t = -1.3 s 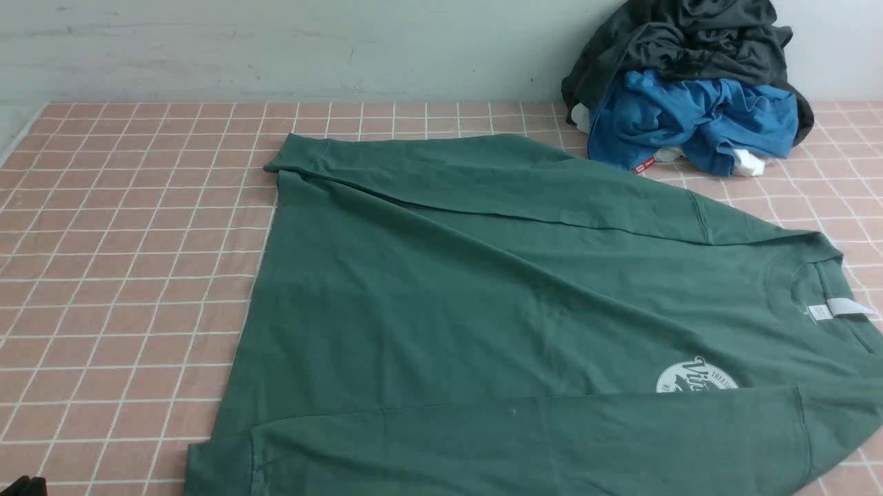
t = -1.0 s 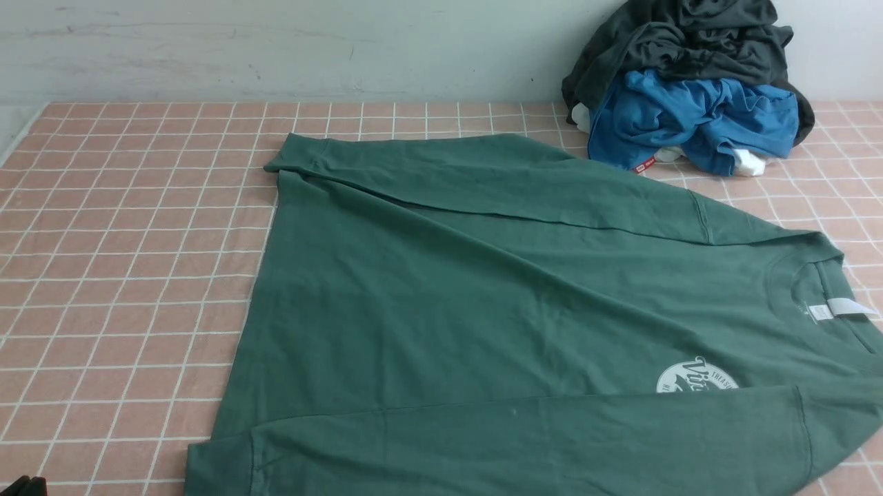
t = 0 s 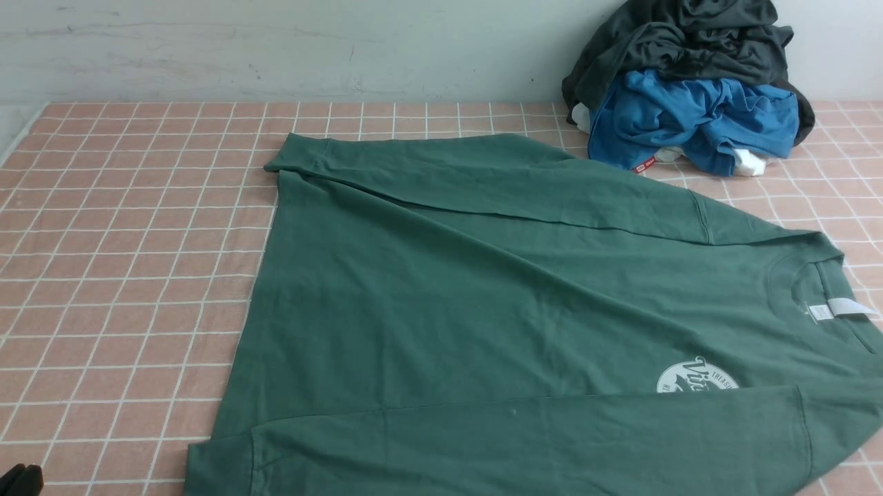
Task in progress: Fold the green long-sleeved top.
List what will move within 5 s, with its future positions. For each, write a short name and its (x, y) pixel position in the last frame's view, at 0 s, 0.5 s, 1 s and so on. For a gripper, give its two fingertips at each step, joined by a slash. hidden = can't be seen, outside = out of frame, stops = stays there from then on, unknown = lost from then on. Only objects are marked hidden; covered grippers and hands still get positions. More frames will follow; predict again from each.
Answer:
robot's left gripper: (32, 483)/(32, 483) outside outside (152, 471)/(164, 472) (195, 461)/(225, 459) (210, 431)/(215, 431) (202, 455)/(226, 455) (209, 451)/(215, 451) (203, 450)/(215, 451) (224, 237)/(224, 237) (269, 197)/(290, 199)
robot's right gripper: outside outside outside (806, 419)/(806, 419) (765, 384)/(765, 384) (763, 383)/(764, 383) (755, 382)/(756, 382) (754, 382)/(754, 382) (754, 382)/(754, 381) (760, 379)/(760, 378) (763, 376)/(763, 376)

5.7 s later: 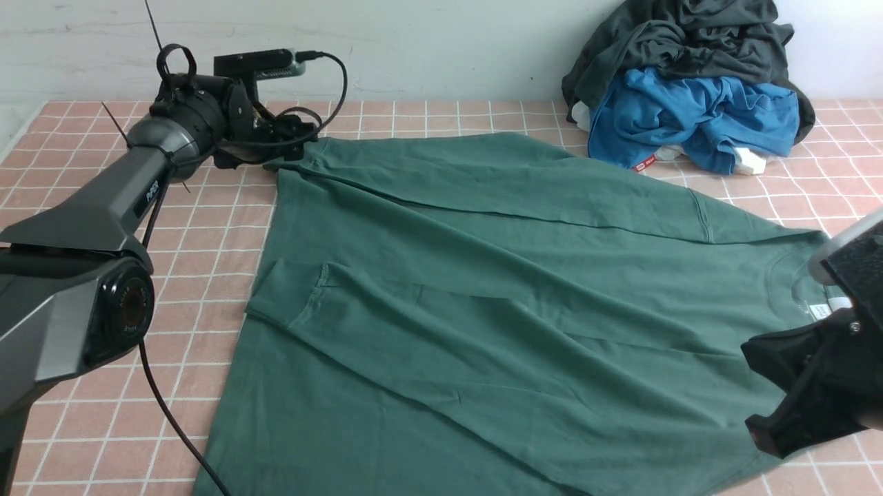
robot's left gripper: (256, 152)/(296, 147) (275, 163)/(283, 160) (279, 116)/(281, 116) (257, 251)/(259, 251) (218, 325)/(220, 325) (237, 307)/(239, 307) (256, 289)/(258, 290) (271, 253)/(273, 254) (252, 261)/(254, 262) (199, 215)/(248, 230) (268, 432)/(288, 478)
robot's right gripper: (759, 353)/(759, 352) (753, 338)/(753, 338) (765, 337)/(765, 336) (767, 334)/(767, 334) (773, 339)/(773, 339) (746, 213)/(771, 206) (683, 242)/(711, 237) (699, 214)/(700, 214) (731, 204)/(732, 204) (747, 155)/(769, 150) (708, 203)/(721, 198)

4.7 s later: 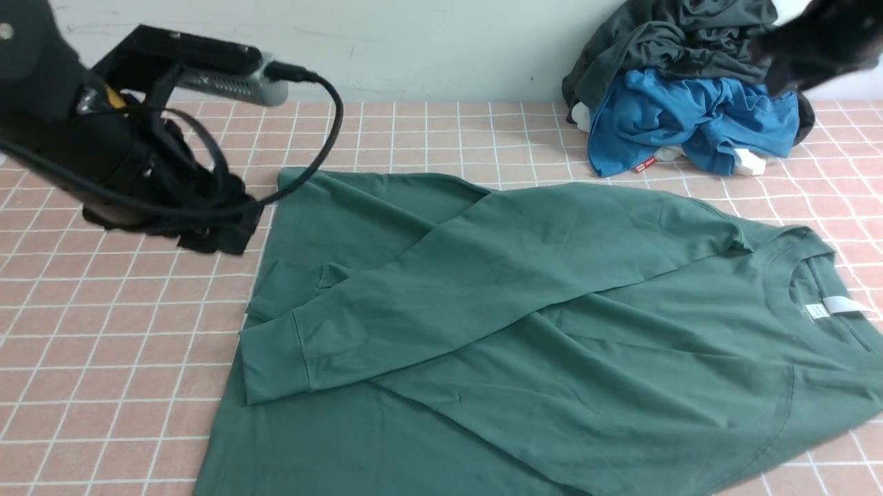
green long-sleeved top: (521, 344) (521, 344) (521, 344) (521, 344) (521, 344) (521, 344) (516, 347) (506, 351) (506, 347) (509, 297) (512, 272)
robot's left gripper: (186, 228)/(238, 242) (284, 484)/outside (207, 483)/outside (218, 493)/outside outside outside (151, 487)/(152, 489) (162, 481)/(163, 482) (162, 456)/(163, 457) (170, 274)/(172, 275) (232, 154)/(233, 155)
robot's right gripper: (771, 90)/(796, 87) (662, 326)/(673, 318) (646, 358)/(656, 349) (641, 349)/(651, 340) (635, 347)/(645, 338) (635, 347)/(645, 338) (701, 361)/(710, 347) outside/(783, 457) (772, 449)/(773, 447) (782, 299)/(783, 298) (696, 185)/(697, 184)

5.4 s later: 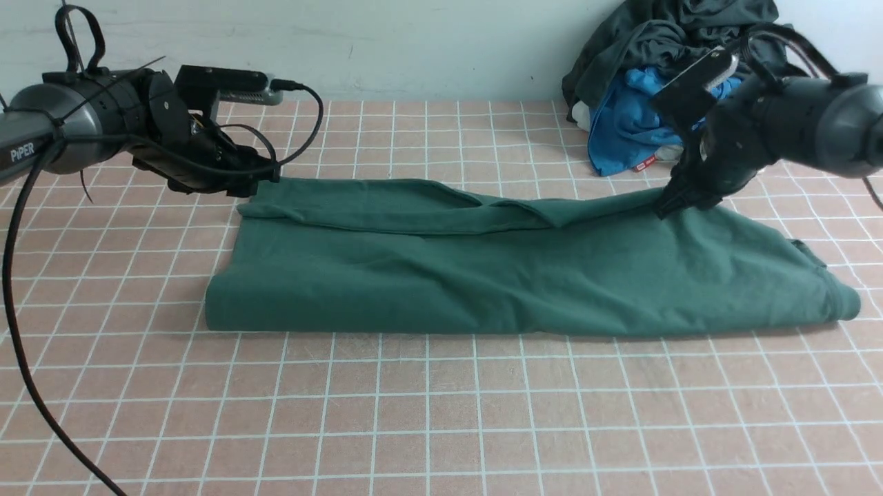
green long-sleeved top: (515, 265) (515, 264) (515, 263) (515, 259) (515, 259) (531, 255) (553, 248) (497, 252) (448, 257) stops
robot's left gripper: (227, 182)/(258, 185) (275, 192)/(304, 195) (336, 230)/(337, 230) (304, 207)/(304, 207) (232, 137)/(232, 137) (127, 264)/(127, 264) (89, 367)/(89, 367) (118, 341)/(118, 341) (126, 344)/(126, 344) (52, 293)/(52, 293) (23, 373)/(23, 373)
robot's right gripper: (697, 192)/(713, 181) (592, 234)/(606, 226) (555, 193)/(555, 193) (649, 185)/(649, 185) (825, 229)/(862, 231) (790, 298)/(819, 302) (879, 162)/(882, 162) (455, 143)/(458, 143) (314, 175)/(331, 175) (339, 217)/(348, 215) (416, 197)/(416, 197)

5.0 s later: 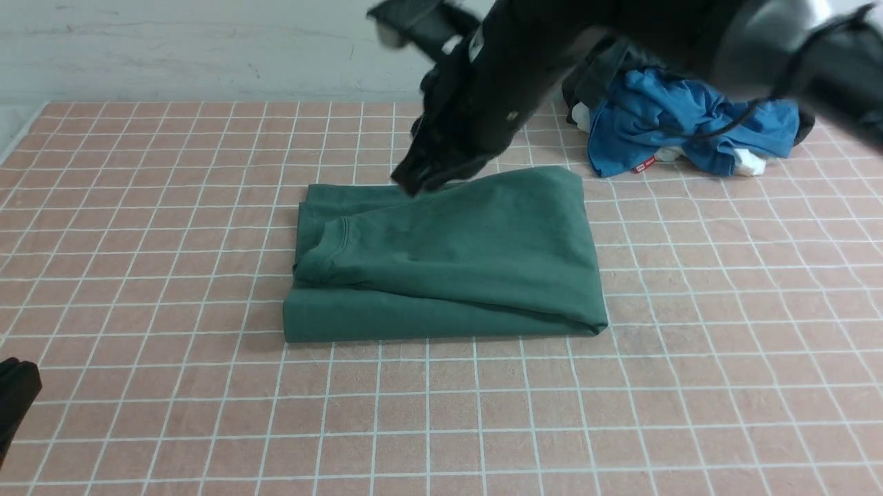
robot's left gripper: (25, 375)/(25, 375) (29, 378)/(29, 378) (32, 381)/(32, 381) (37, 385)/(37, 385) (37, 385)/(37, 385) (37, 385)/(37, 385) (37, 385)/(37, 385) (35, 398)/(35, 398) (1, 437)/(1, 437) outside outside
robot's right gripper: (426, 178)/(426, 178) (609, 392)/(609, 392) (680, 479)/(680, 479) (836, 396)/(836, 396) outside outside stops

